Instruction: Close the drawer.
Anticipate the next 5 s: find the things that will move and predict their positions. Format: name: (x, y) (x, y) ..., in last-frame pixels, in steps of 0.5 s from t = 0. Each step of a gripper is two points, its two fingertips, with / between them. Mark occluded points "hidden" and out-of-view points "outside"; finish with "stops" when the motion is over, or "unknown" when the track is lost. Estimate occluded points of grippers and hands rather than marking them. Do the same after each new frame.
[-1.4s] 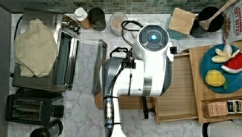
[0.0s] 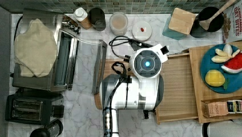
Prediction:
wooden drawer with black handle: (173, 89) (173, 89) (173, 89) (173, 89) (173, 89) (174, 88) (181, 88) (199, 86) (213, 84) stops
gripper: (140, 64)/(137, 63) (132, 74)/(128, 73) (127, 77)/(124, 77) (128, 86)/(125, 86) (131, 91)/(128, 92) (142, 89)/(139, 89) (149, 88)/(146, 88) (167, 83)/(164, 84) (181, 81)/(179, 82) stops

